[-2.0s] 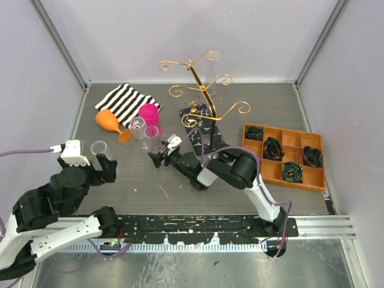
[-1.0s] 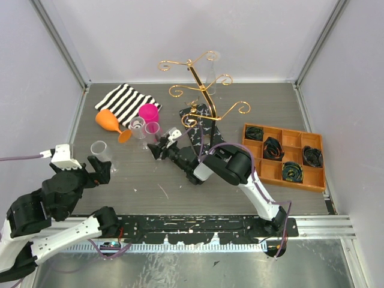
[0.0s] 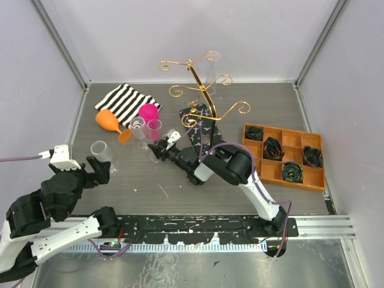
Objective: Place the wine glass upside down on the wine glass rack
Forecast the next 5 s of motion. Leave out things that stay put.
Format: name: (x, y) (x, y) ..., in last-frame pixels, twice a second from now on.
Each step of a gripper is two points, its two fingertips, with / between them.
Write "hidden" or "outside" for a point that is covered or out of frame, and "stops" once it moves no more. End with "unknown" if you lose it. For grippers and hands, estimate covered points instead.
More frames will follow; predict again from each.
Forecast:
clear wine glass: (155, 138) (155, 149) (156, 157) (154, 174) (159, 182) (178, 181) (189, 179) (196, 176) (198, 173) (199, 171) (201, 170)
robot's left gripper: (85, 163)/(108, 161) (85, 164)/(108, 161) (85, 164)/(108, 161) (85, 164)/(108, 161) (85, 164)/(108, 161) (104, 158)/(126, 160) (142, 149)/(158, 154) (166, 149)/(179, 155) (174, 152)/(181, 156) (177, 153)/(178, 154) (175, 153)/(175, 153)
robot's right gripper: (148, 145)/(152, 142) (150, 155)/(153, 152) (152, 164)/(153, 160) (151, 181)/(152, 177) (155, 187)/(155, 183) (165, 183)/(165, 178) (172, 177)/(173, 171) (174, 170)/(175, 164) (174, 163)/(176, 157) (175, 162)/(177, 156) (176, 161)/(178, 155)

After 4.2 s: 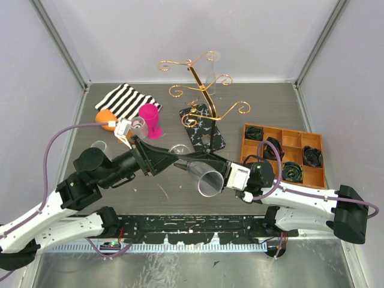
clear wine glass: (198, 172) (200, 170) (202, 169) (202, 169) (200, 169) (189, 165) (171, 163) (165, 165) (164, 167) (173, 182) (184, 192)
robot's left gripper: (175, 152)/(179, 155) (176, 154)/(177, 154) (175, 154)/(175, 154) (172, 154)/(172, 154) (168, 155)/(168, 155) (154, 150)/(154, 150) (133, 148)/(133, 148) (125, 146)/(125, 146) (132, 148)/(132, 148) (153, 157)/(153, 157) (166, 164)/(166, 164)
robot's right gripper: (175, 163)/(177, 157) (176, 162)/(178, 156) (176, 163)/(179, 153) (174, 168)/(182, 146) (182, 173)/(191, 150) (191, 177)/(199, 156) (195, 179)/(204, 164) (197, 188)/(213, 176) (200, 186)/(215, 176) (185, 178)/(196, 169) (173, 182)/(179, 175)

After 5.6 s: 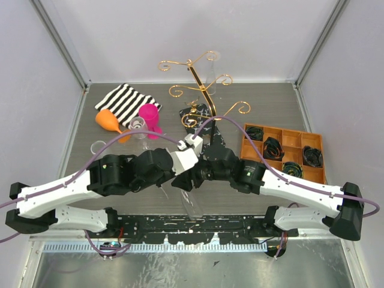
clear wine glass: (188, 194) (188, 194) (188, 194) (188, 193) (190, 188) (197, 176) (214, 152) (203, 127) (215, 92) (237, 66) (256, 84)
robot's left gripper: (172, 166)/(172, 166) (173, 165)/(173, 165) (173, 165)/(173, 165) (173, 165)/(173, 165) (170, 158)/(175, 166) (156, 153)/(168, 167) (147, 151)/(166, 168) (147, 152)/(167, 169) (149, 153)/(169, 169) (141, 146)/(163, 158) (139, 153)/(159, 166)
robot's right gripper: (172, 184)/(178, 177) (175, 184)/(180, 179) (175, 184)/(179, 180) (175, 182)/(177, 180) (180, 177)/(182, 175) (191, 168)/(193, 167) (206, 145)/(208, 142) (201, 123)/(204, 120) (205, 76)/(207, 73) (253, 50)/(256, 48) (260, 78)/(263, 77)

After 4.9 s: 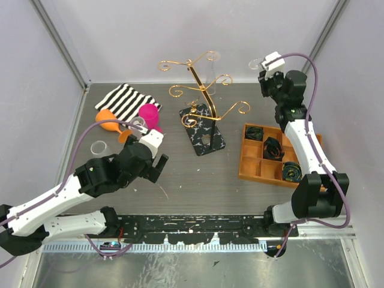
clear wine glass: (254, 84) (260, 86) (248, 93) (242, 99) (231, 100) (225, 99) (221, 97) (218, 96) (219, 94) (222, 93) (224, 96)
robot's left gripper: (139, 153)/(160, 165) (134, 158)/(155, 170) (136, 159)/(157, 171) stops
robot's right gripper: (260, 77)/(262, 76) (256, 81)/(257, 80) (245, 88)/(246, 87) (238, 94)/(239, 92) (225, 97)/(226, 95) (220, 94)/(221, 93) (216, 92)/(217, 91) (215, 91)/(216, 89) (217, 87)/(217, 86) (222, 86)/(224, 85) (224, 90)/(225, 89)

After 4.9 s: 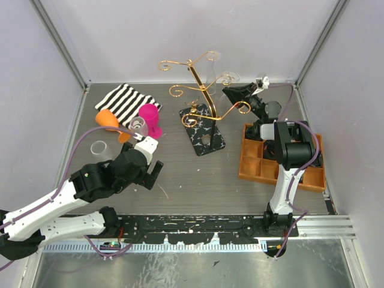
robot's left gripper: (136, 161)/(156, 173) (136, 161)/(156, 173) (136, 161)/(156, 173) (136, 161)/(156, 173) (136, 160)/(156, 173) (135, 160)/(155, 172) (134, 159)/(155, 171) (130, 157)/(152, 168) (113, 144)/(138, 148) (96, 141)/(121, 140) (91, 150)/(117, 149)
robot's right gripper: (224, 89)/(225, 88) (223, 93)/(224, 92) (221, 92)/(222, 91) (219, 95)/(220, 92) (218, 98)/(222, 90) (224, 99)/(232, 87) (244, 96)/(256, 88) (281, 78)/(298, 84) (295, 80)/(313, 94) (285, 106)/(309, 116) (263, 143)/(288, 133)

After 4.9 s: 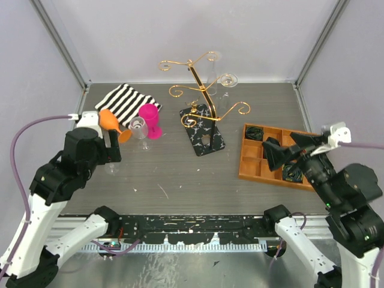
robot's left gripper: (91, 147)/(117, 146) (89, 157)/(115, 155) (92, 159)/(117, 157) (94, 161)/(118, 158) (92, 160)/(117, 157) (94, 160)/(118, 157) stops
robot's right gripper: (263, 139)/(289, 131) (247, 160)/(267, 143) (230, 174)/(245, 151) (199, 179)/(212, 160) (179, 181)/(192, 164) (163, 179)/(176, 164) (146, 171)/(159, 156) (136, 154)/(150, 141) (136, 145)/(150, 135) (133, 143)/(147, 134) (133, 142)/(144, 135)

